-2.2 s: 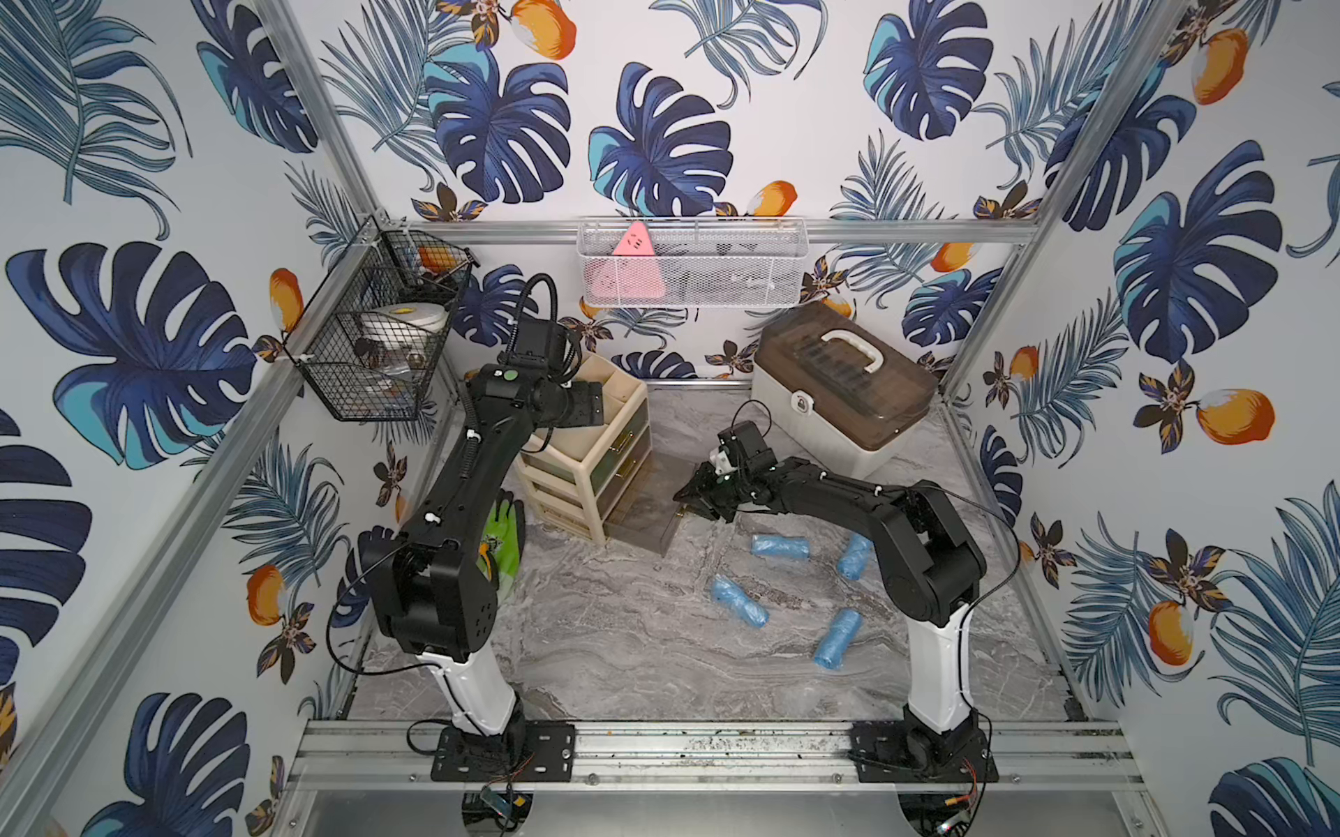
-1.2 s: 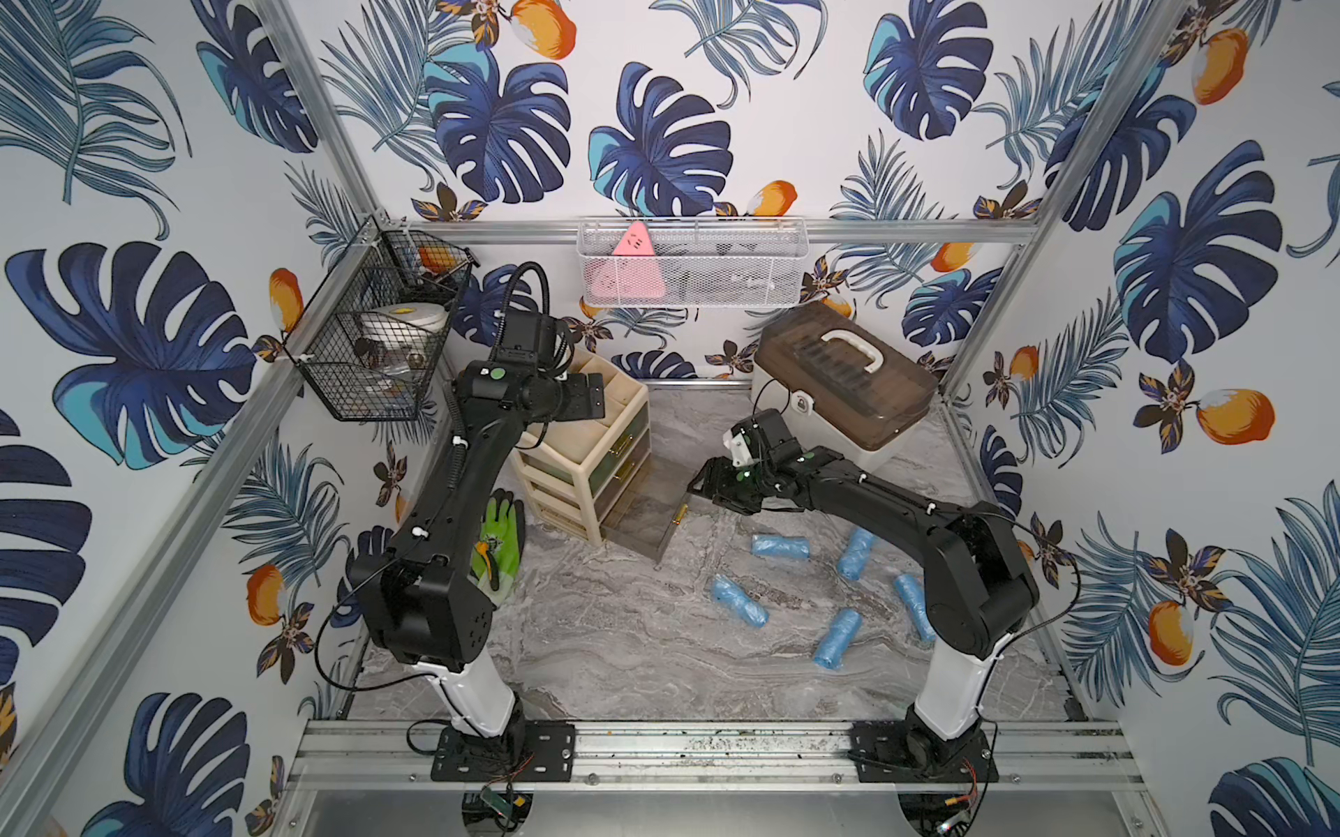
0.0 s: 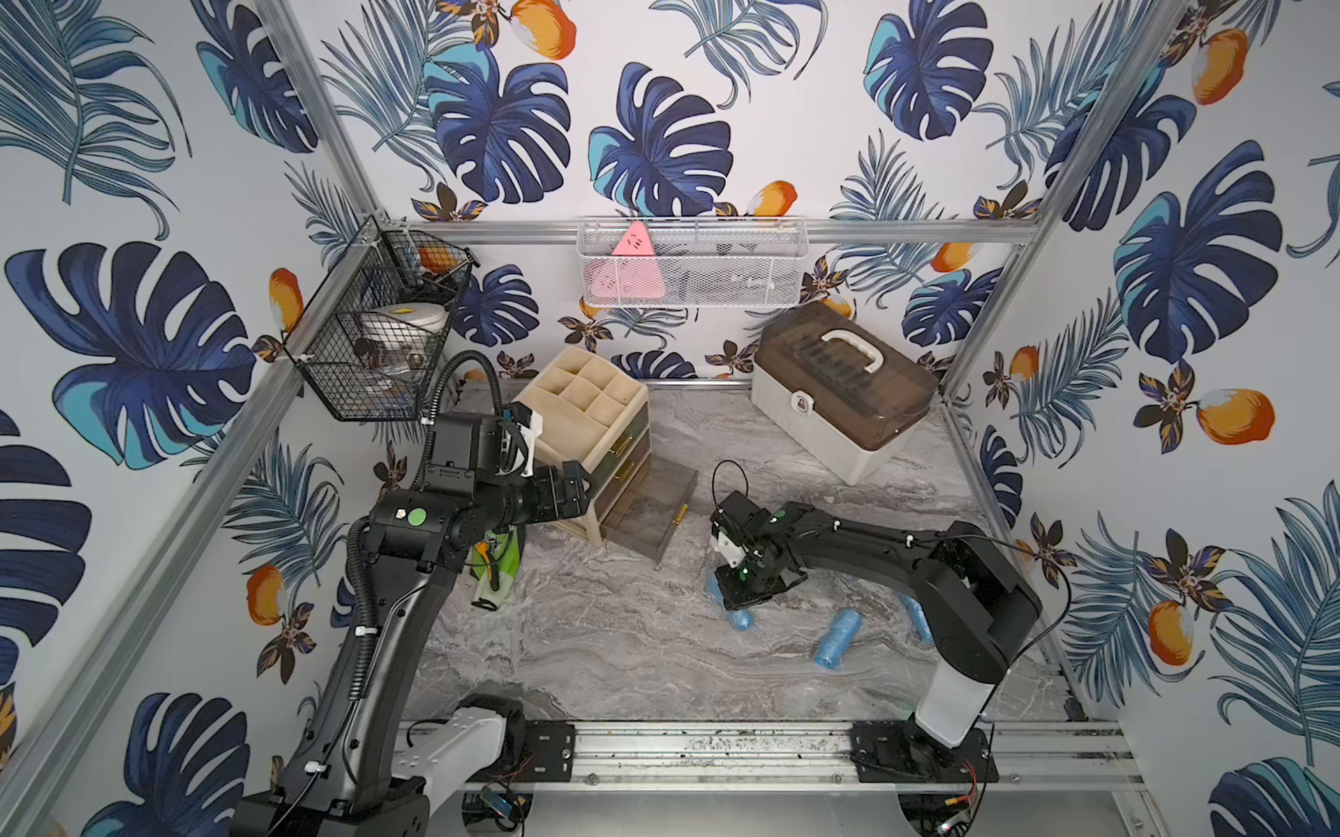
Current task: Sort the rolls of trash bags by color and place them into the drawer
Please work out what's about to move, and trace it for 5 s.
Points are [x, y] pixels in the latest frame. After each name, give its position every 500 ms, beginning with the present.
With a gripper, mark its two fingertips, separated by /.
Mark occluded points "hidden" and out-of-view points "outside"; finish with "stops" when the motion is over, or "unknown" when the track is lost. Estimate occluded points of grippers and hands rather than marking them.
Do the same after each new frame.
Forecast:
blue trash bag roll: [729, 603] [669, 534] [647, 511] [641, 521] stops
blue trash bag roll: hidden [781, 546] [781, 546] [781, 546] [781, 546] [780, 548] [781, 550] [781, 550] [770, 550] [691, 512] [657, 501]
robot's right gripper: [727, 606]/[735, 604] [664, 534]/[671, 536] [642, 503]/[653, 510] [643, 490]/[661, 503] [694, 502]/[726, 506] [743, 534]/[784, 535] [748, 552]/[790, 552] [764, 554]/[801, 550] [761, 547]/[765, 548] [670, 502]/[675, 504] [642, 488]/[647, 490]

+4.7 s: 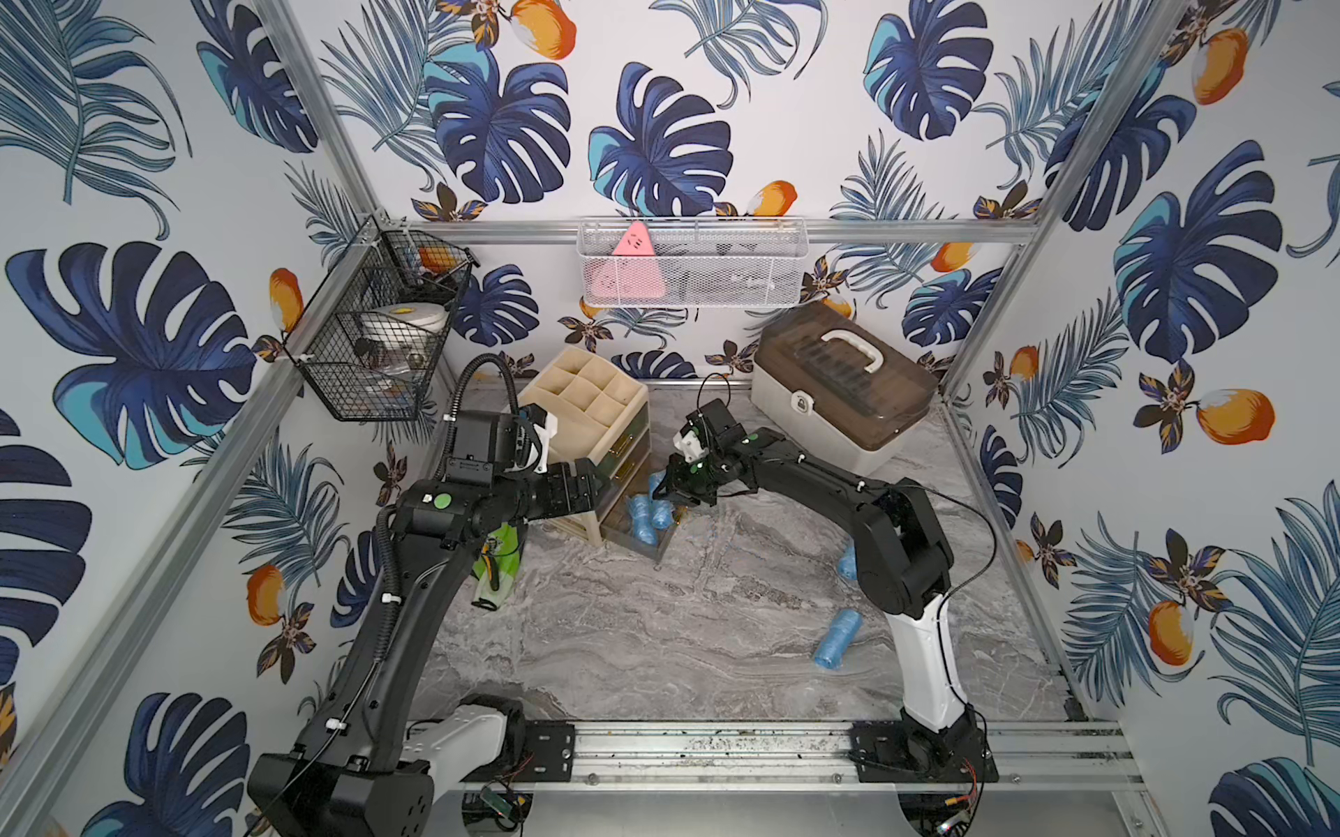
blue trash bag roll: [856, 552] hidden hidden hidden hidden [856, 552] [856, 552] [855, 552] [849, 547] [816, 533] [743, 514]
robot's left gripper: [562, 492]/[609, 483] [562, 492]/[609, 483] [562, 492]/[610, 482] [562, 490]/[610, 481] [562, 490]/[610, 481] [563, 480]/[611, 471] [548, 434]/[601, 425] [547, 411]/[597, 405] [550, 422]/[598, 416] stops
robot's right gripper: [654, 497]/[659, 499] [648, 492]/[654, 494] [653, 497]/[658, 498] [642, 508]/[648, 510] [641, 495]/[667, 503] [708, 493]/[737, 499] [814, 519]/[850, 532] [832, 543]/[866, 558] [839, 551]/[849, 555] [810, 534]/[816, 537] [727, 514]/[733, 516]

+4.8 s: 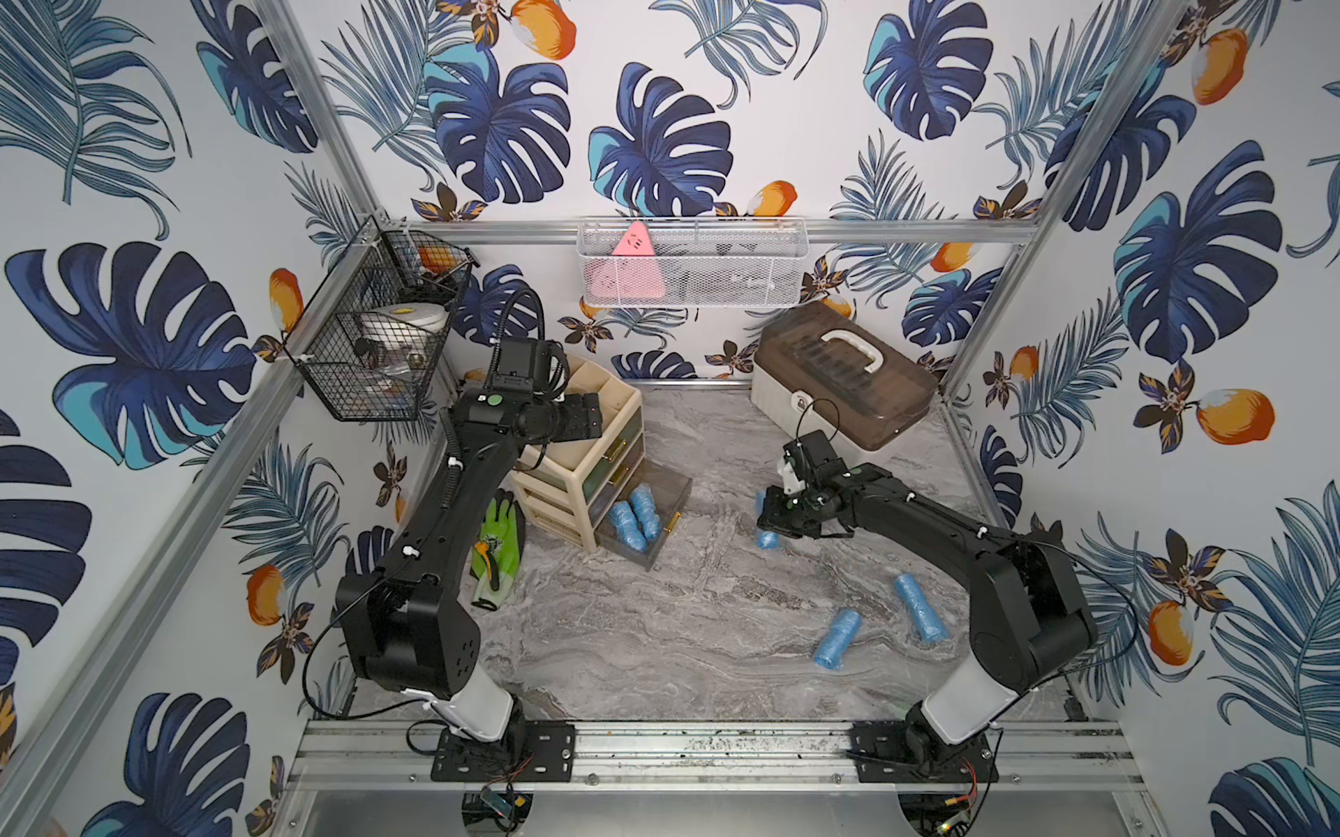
blue trash bag roll: [766, 519] [708, 506] [661, 495] stops
blue trash bag roll: [835, 638] [835, 638] [835, 638] [835, 638] [835, 638] [835, 638] [835, 638] [835, 638] [835, 638] [828, 631] [777, 587]
robot's right gripper: [760, 524]/[766, 525] [686, 510]/[691, 512] [652, 495]/[658, 496] [652, 494]/[658, 494] [634, 502]/[649, 503] [644, 494]/[669, 495] [700, 512]/[726, 512] [815, 557]/[847, 569] [829, 603]/[860, 617] [829, 625]/[852, 635] [790, 585]/[795, 588]

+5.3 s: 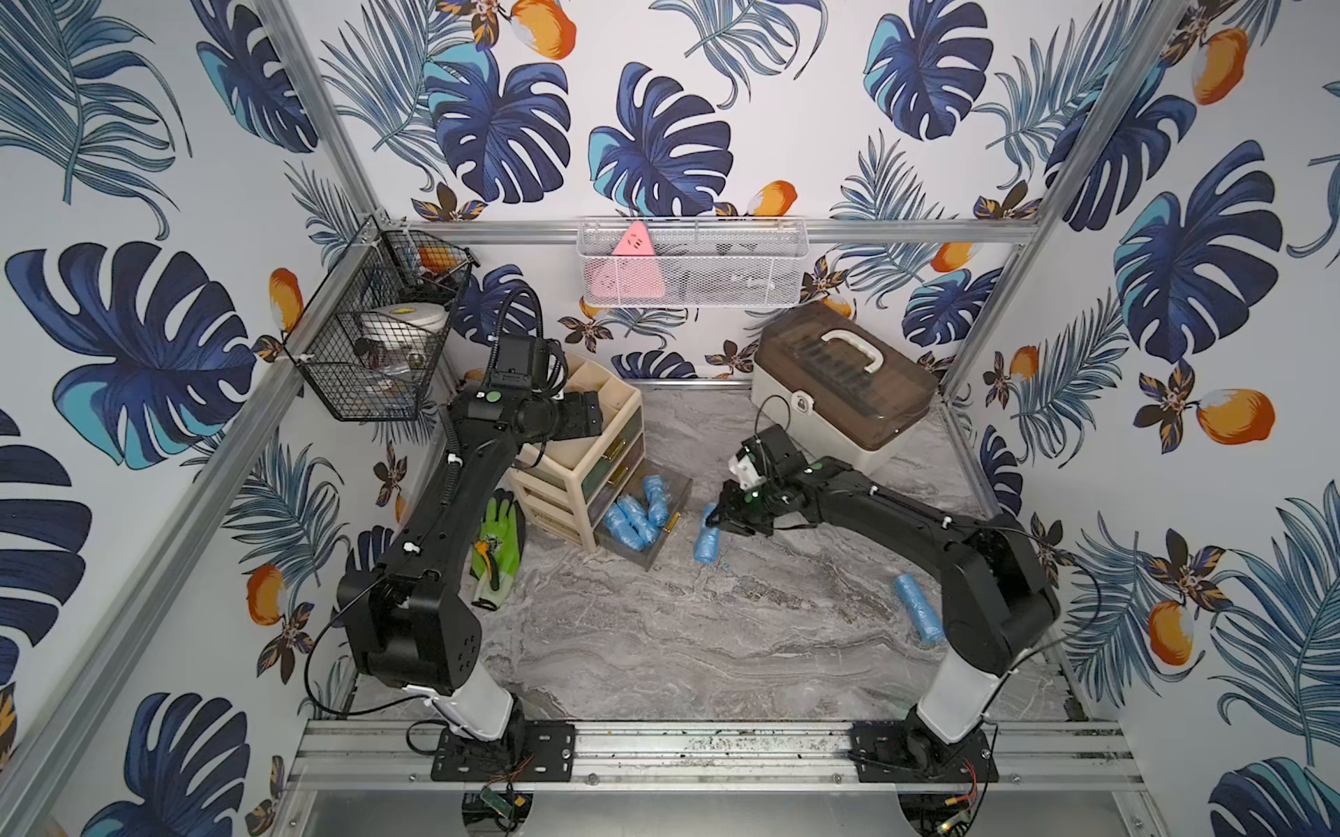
blue trash bag roll: [710, 534] [651, 502] stops
robot's right gripper: [709, 524]/[714, 526] [651, 491]/[655, 493] [638, 490]/[643, 490] [631, 495]/[652, 497] [663, 495]/[690, 495] [803, 524]/[837, 529] [879, 552]/[926, 574] [870, 564]/[917, 589] [849, 570]/[885, 593] [881, 576]/[913, 612] [878, 602]/[899, 632]

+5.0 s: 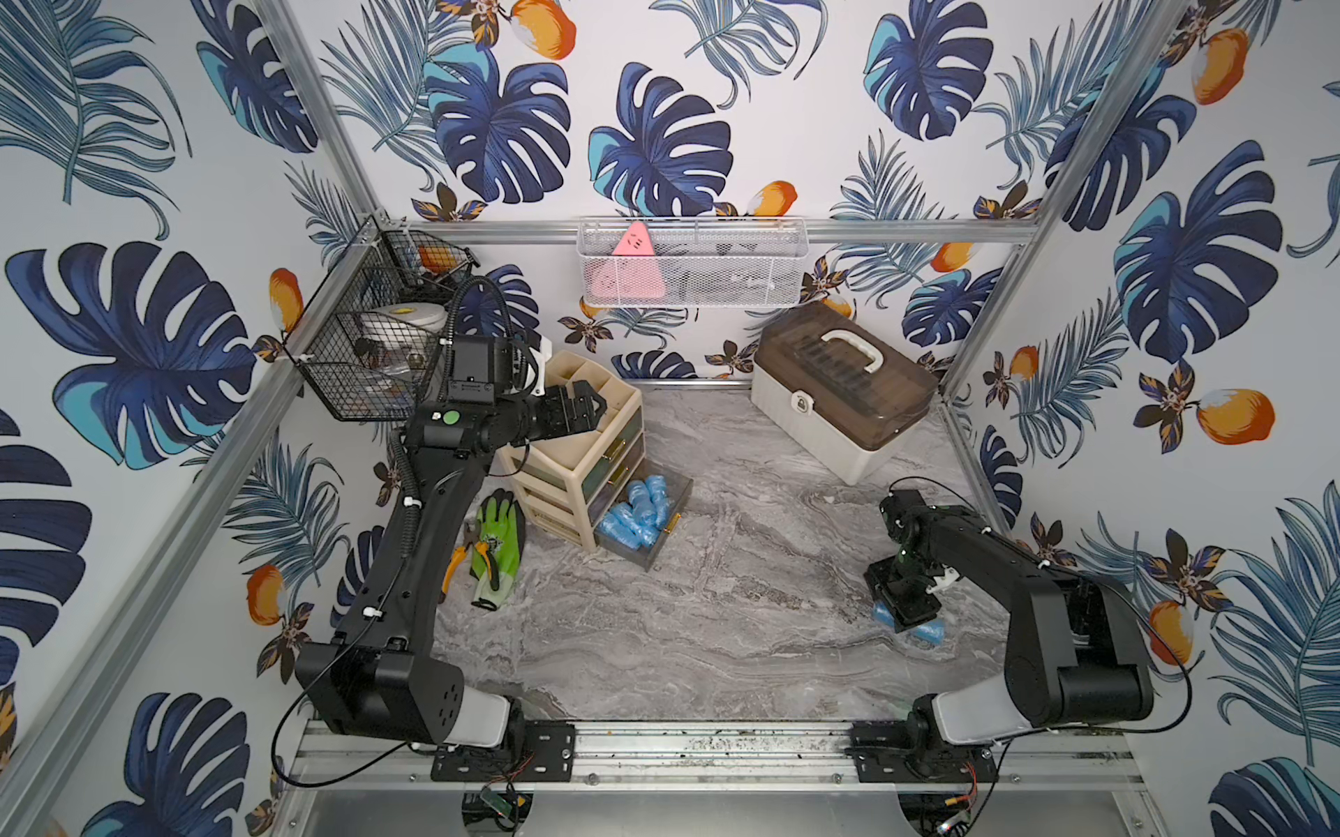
blue trash bag roll: [909, 621] [884, 601] [777, 548] [681, 506] [647, 492] [654, 495] [653, 494] [643, 492] stops
robot's right gripper: [878, 602]/[899, 632] [862, 604]/[867, 610] [725, 540]/[732, 544] [639, 499]/[644, 501] [648, 512]/[655, 514] [653, 503]/[677, 505] [664, 504]/[676, 504] [663, 505]/[667, 506] [651, 494]/[656, 494] [634, 517]/[637, 518] [635, 502]/[642, 503]

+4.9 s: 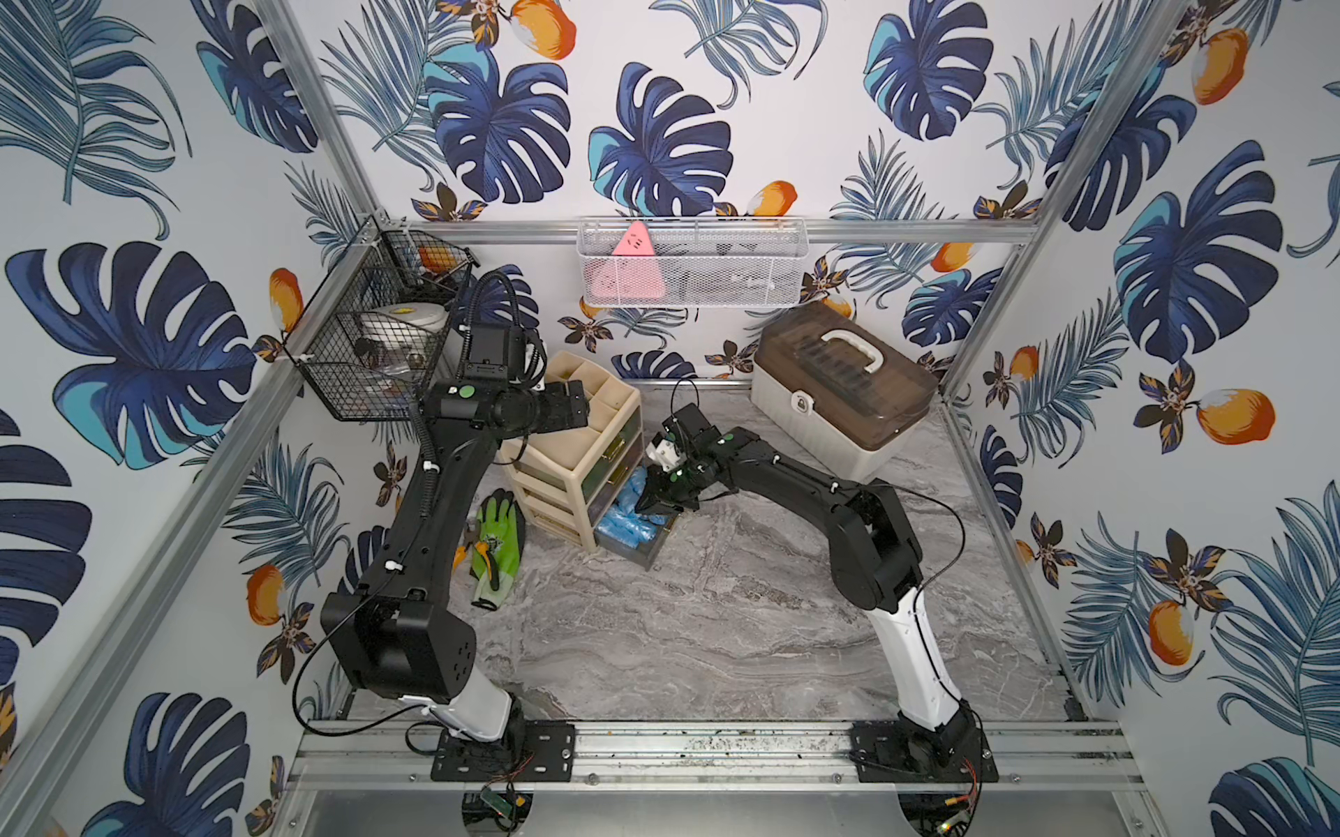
beige drawer organizer: [576, 450] [576, 450] [569, 452] [569, 452] [565, 451] [553, 444] [552, 443] [550, 441] [547, 439] [552, 438] [569, 439]
translucent grey drawer: [643, 515] [643, 515] [641, 513] [634, 510] [617, 506] [597, 500] [596, 500] [594, 499] [593, 498] [600, 498] [618, 498]
blue trash bag roll: [622, 531] [622, 531] [618, 531] [612, 529] [598, 522] [578, 517] [578, 517] [576, 515] [576, 515] [582, 515] [601, 515]
blue trash bag roll: [632, 523] [632, 523] [630, 523] [622, 520] [608, 514] [588, 511] [588, 510] [587, 509] [586, 508] [593, 508] [611, 507]
blue trash bag roll: [657, 500] [657, 498] [653, 496] [645, 495] [630, 487] [613, 485] [613, 485] [612, 484] [611, 483] [618, 482] [633, 480]
blue trash bag roll: [636, 506] [634, 504] [630, 504] [625, 502] [613, 498] [595, 496] [594, 496] [593, 494] [593, 494] [599, 494] [616, 492]
blue trash bag roll: [636, 490] [636, 490] [634, 490] [629, 489] [617, 483] [601, 481] [601, 481] [599, 480] [599, 479] [605, 479] [622, 478]
robot's left gripper: [536, 416]/[587, 407] [538, 412]/[588, 404] [540, 426]/[590, 418] [541, 426]/[589, 418] [540, 425]/[588, 418] [541, 420]/[589, 413] [540, 420]/[590, 412] [519, 406]/[576, 396] [428, 423]/[484, 401] [457, 417]/[493, 402] [494, 423]/[524, 412]
robot's right gripper: [636, 510]/[641, 512] [689, 494]/[697, 496] [694, 519]/[701, 521] [667, 515]/[674, 517] [651, 504]/[658, 507] [632, 507]/[639, 510] [638, 504]/[647, 508] [632, 495]/[649, 501] [629, 501]/[646, 506] [632, 507]/[648, 512] [652, 499]/[666, 504]

